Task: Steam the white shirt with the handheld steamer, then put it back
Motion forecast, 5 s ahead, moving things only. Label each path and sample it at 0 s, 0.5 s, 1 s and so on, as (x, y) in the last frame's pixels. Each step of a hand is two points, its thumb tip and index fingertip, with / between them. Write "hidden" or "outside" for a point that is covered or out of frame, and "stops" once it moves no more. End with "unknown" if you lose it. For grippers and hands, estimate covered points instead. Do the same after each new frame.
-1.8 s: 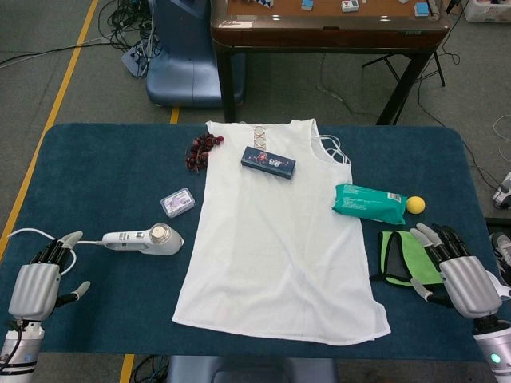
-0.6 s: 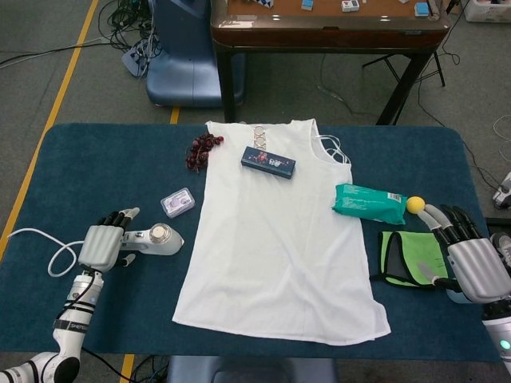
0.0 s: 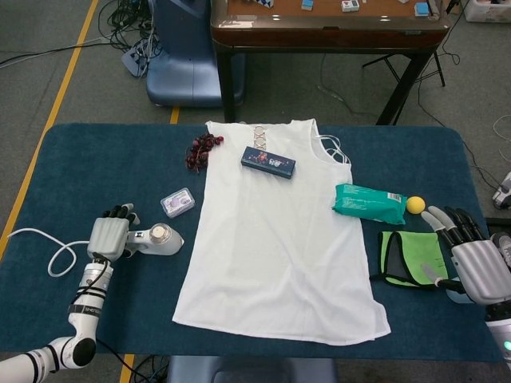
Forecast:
white handheld steamer: (147, 241) (147, 239) (150, 238) (155, 237) (158, 232) (170, 236) (195, 243) (214, 244) (224, 250) (236, 254) (235, 245)
left robot hand: (133, 251)/(137, 221) (137, 243)/(139, 224) (141, 243)/(143, 224) (145, 242)/(147, 224) (147, 237)/(148, 219) (156, 240)/(159, 221) (179, 245)/(184, 227) (199, 247)/(203, 228) (209, 252)/(213, 233) (222, 255)/(228, 237) (221, 246)/(227, 228)
right robot hand: (423, 266)/(422, 214) (426, 268)/(426, 214) (426, 269)/(425, 215) (425, 270)/(424, 216) (411, 276)/(407, 224) (382, 289)/(369, 242) (350, 306)/(330, 269) (342, 314)/(321, 279) (341, 318)/(320, 283) (343, 320)/(321, 286) (344, 321)/(322, 287)

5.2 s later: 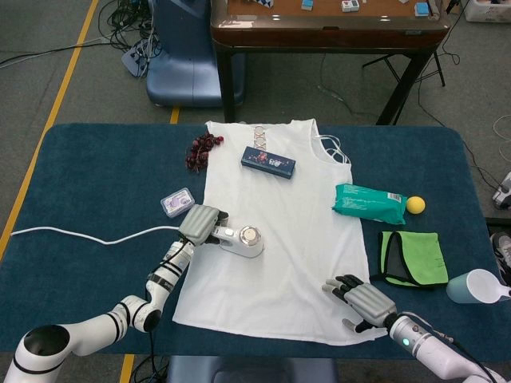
white handheld steamer: (233, 240) (228, 237) (225, 253) (215, 265) (202, 274) (198, 278) (207, 270) (210, 256) (204, 242) (204, 250) (213, 259)
left robot hand: (220, 242)/(224, 223) (214, 239)/(218, 221) (211, 255)/(216, 237) (199, 267)/(206, 248) (187, 277)/(194, 259) (183, 280)/(191, 262) (193, 270)/(200, 252) (196, 255)/(202, 238) (189, 243)/(195, 225) (190, 251)/(197, 233) (199, 259)/(206, 242)

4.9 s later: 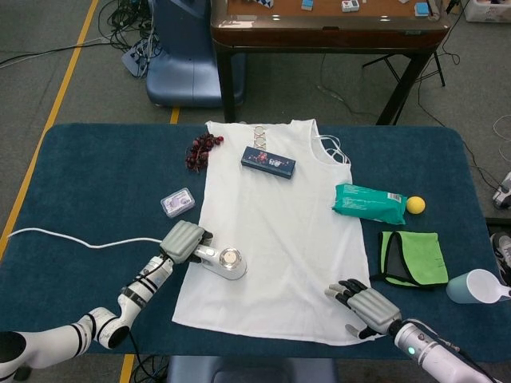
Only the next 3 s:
white handheld steamer: (215, 260) (207, 256) (163, 239) (157, 244) (154, 246) stops
left robot hand: (201, 260)/(208, 243) (192, 257)/(199, 239) (148, 243)/(152, 225) (143, 249)/(147, 230) (146, 252)/(150, 211) (126, 253)/(127, 204) (85, 262)/(76, 213)
right robot hand: (347, 326)/(325, 291) (345, 324)/(323, 290) (341, 323)/(319, 289) (343, 312)/(320, 277) (346, 303)/(325, 266) (357, 286)/(340, 247) (382, 280)/(378, 231)

